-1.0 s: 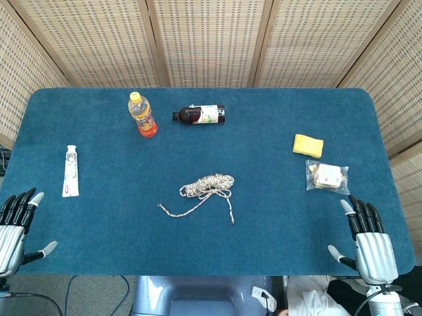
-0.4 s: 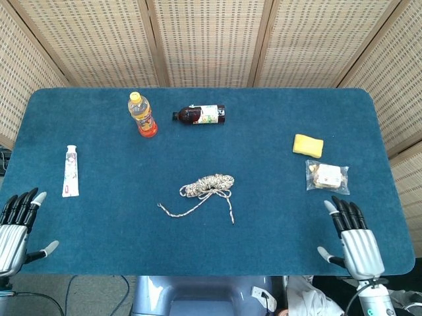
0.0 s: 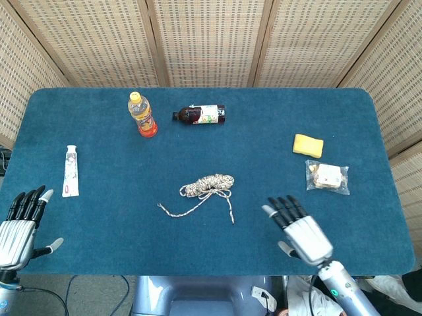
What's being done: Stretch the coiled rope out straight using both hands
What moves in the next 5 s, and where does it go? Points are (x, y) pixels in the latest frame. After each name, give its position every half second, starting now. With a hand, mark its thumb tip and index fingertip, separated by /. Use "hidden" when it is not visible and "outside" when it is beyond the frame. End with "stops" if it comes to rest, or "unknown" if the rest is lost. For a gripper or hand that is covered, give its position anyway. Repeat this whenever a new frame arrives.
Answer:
left robot hand: (63, 239)/(52, 190) (65, 237)/(55, 188) (67, 238)/(59, 189) (68, 238)/(61, 189) stops
right robot hand: (279, 242)/(263, 207) (233, 221)/(227, 212) (218, 226)/(212, 221) (226, 224)/(221, 219) (239, 218)/(234, 213) (252, 208)/(248, 201) (256, 203)/(251, 190) (252, 206)/(251, 194) (249, 209)/(249, 199) (249, 207)/(250, 200) (250, 205)/(251, 199)

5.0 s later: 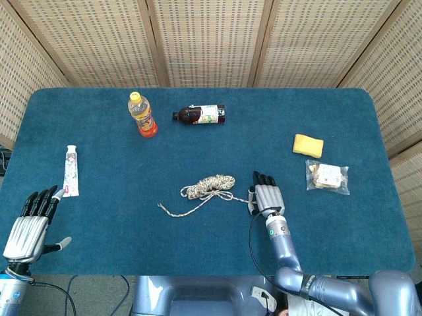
coiled speckled rope: (208, 190) (208, 190) (208, 190) (208, 190) (208, 190) (208, 190) (208, 190) (208, 189) (205, 188) (192, 177) (193, 179)
left robot hand: (71, 238)/(64, 190) (88, 231)/(90, 191) (126, 216)/(133, 197) (154, 211)/(160, 203) (166, 211)/(169, 206) (169, 212)/(172, 208) (169, 212)/(171, 209) (166, 210)/(169, 206) (129, 189)/(131, 184) (80, 169)/(80, 164) (80, 171)/(81, 166)
right robot hand: (250, 205)/(251, 199) (249, 203)/(250, 198) (248, 204)/(248, 198) (247, 204)/(247, 199) (247, 205)/(247, 199) (247, 205)/(247, 199) (247, 205)/(247, 199) (248, 205)/(248, 199) (264, 192)/(264, 187) (288, 182)/(289, 177) (289, 184)/(290, 179)

